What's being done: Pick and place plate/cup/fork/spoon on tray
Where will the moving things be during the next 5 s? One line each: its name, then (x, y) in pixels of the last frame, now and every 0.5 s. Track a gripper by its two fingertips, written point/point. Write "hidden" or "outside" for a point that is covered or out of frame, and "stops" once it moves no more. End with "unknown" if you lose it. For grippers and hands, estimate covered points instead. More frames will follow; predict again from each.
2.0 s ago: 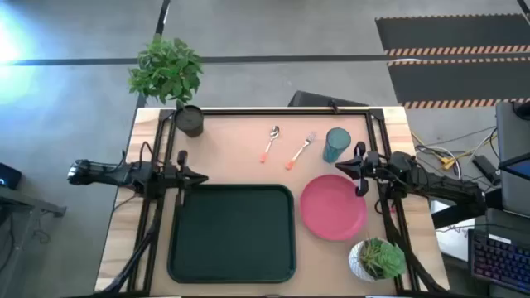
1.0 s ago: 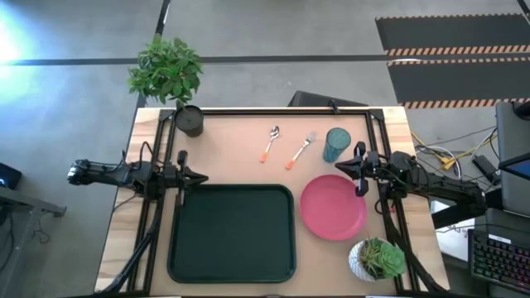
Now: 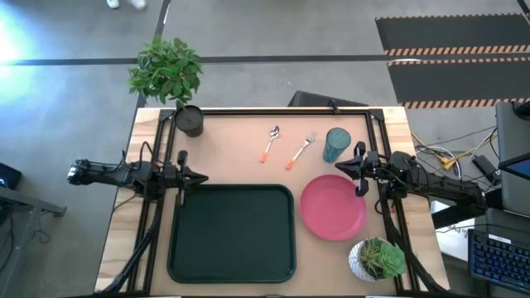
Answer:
robot's left gripper: (208, 179)/(208, 179) (208, 179)/(208, 179) (208, 179)/(208, 179) (197, 167)/(197, 167) (188, 161)/(188, 161) (202, 156)/(202, 157) (240, 161)/(242, 164) (269, 155)/(271, 158) (267, 138)/(273, 143) (263, 146)/(269, 151) (268, 142)/(274, 147)
robot's right gripper: (336, 165)/(336, 165) (338, 151)/(338, 151) (342, 144)/(342, 144) (347, 139)/(347, 139) (347, 139)/(347, 139) (348, 138)/(348, 138) (363, 129)/(363, 129) (353, 130)/(353, 130) (345, 129)/(345, 128) stops

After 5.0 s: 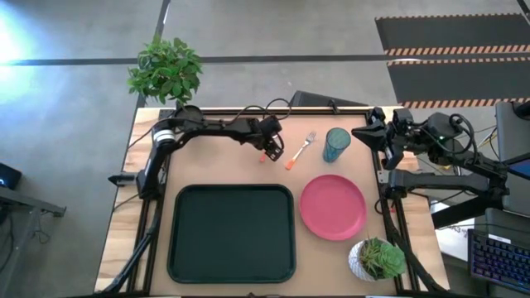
spoon with orange handle: (270, 143) (270, 143) (270, 143) (270, 145) (261, 150) (236, 154) hidden hidden (198, 227) stops
robot's left gripper: (268, 142)/(274, 147) (268, 141)/(275, 146) (268, 143)/(274, 147) (268, 149)/(268, 149) (263, 146)/(263, 146) (240, 151)/(240, 151) (207, 187)/(208, 187) (201, 232)/(201, 232) (190, 207)/(190, 207) (199, 194)/(199, 194) (199, 196)/(199, 196)

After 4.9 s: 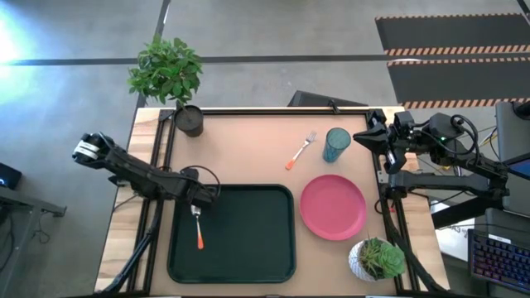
spoon with orange handle: (198, 227) (201, 232) (202, 236) stops
dark green tray: (232, 233) (237, 240) stops
robot's left gripper: (197, 194)/(197, 194) (204, 204)/(204, 204) (201, 213)/(201, 213) (203, 221)/(203, 221) (202, 214)/(202, 214) (209, 222)/(209, 222) (229, 179)/(229, 179) (199, 138)/(199, 138) (186, 134)/(186, 134) stops
robot's right gripper: (346, 135)/(346, 134) (346, 135)/(346, 134) (346, 135)/(345, 134) (346, 135)/(345, 134) (346, 135)/(345, 134) (345, 135)/(345, 135) (331, 135)/(331, 134) (329, 140)/(329, 139) (312, 148)/(316, 142) (316, 159)/(322, 153) (338, 203)/(346, 197)

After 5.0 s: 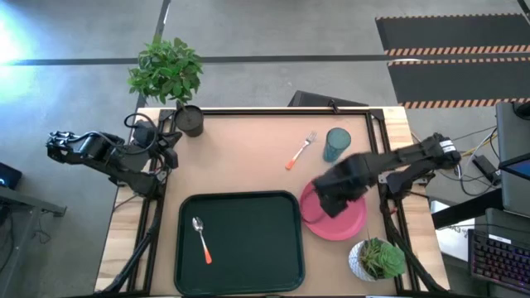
spoon with orange handle: (202, 239) (202, 239) (202, 239) (202, 239) (202, 239) (202, 239) (200, 241) (196, 242) (192, 242) stops
pink plate: (333, 207) (333, 207) (333, 207) (333, 207) (333, 207) (332, 208) (322, 204) (301, 204) (270, 215) (252, 236) (242, 252)
robot's left gripper: (185, 135)/(185, 135) (187, 137)/(187, 137) (193, 139)/(193, 139) (194, 140)/(194, 140) (191, 139)/(191, 139) (190, 140)/(190, 140) (191, 140)/(191, 140) stops
robot's right gripper: (338, 203)/(346, 197) (353, 203)/(361, 198) (356, 198)/(364, 195) (339, 198)/(347, 197) (342, 186)/(350, 185) (344, 191)/(353, 189) (338, 194)/(339, 194) (328, 187)/(328, 187) (298, 190)/(298, 190) (268, 221)/(269, 221) (259, 224)/(259, 224)

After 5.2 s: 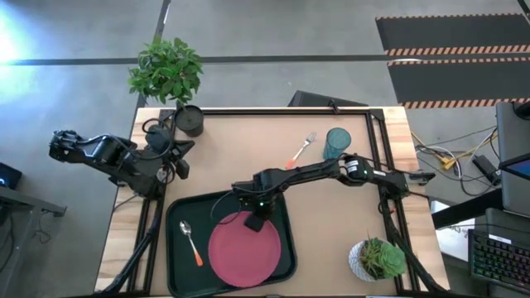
spoon with orange handle: (191, 243) (191, 243) (191, 243) (191, 243) (194, 240) (203, 233) stops
dark green tray: (230, 242) (230, 242) (230, 242) (230, 242) (235, 239) (243, 234) stops
robot's right gripper: (258, 219)/(258, 219) (249, 214)/(249, 214) (246, 215)/(248, 212) (251, 199)/(252, 196) (270, 191)/(270, 191) (284, 190)/(284, 190) (278, 175)/(278, 175) (295, 151)/(297, 148) (312, 128)/(318, 123) (331, 137)/(337, 133) (326, 147)/(332, 144)

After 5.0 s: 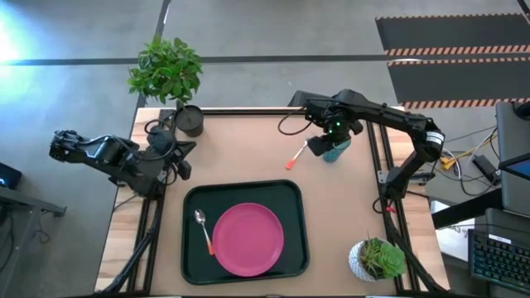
teal cup: (336, 145) (336, 145) (335, 146) (333, 146) (318, 159) (297, 180) (280, 196) stops
robot's right gripper: (326, 147)/(332, 144) (321, 147)/(327, 144) (323, 148)/(329, 145) (326, 147)/(326, 146) (304, 151)/(304, 151) (283, 185)/(283, 185) (275, 198)/(275, 198) stops

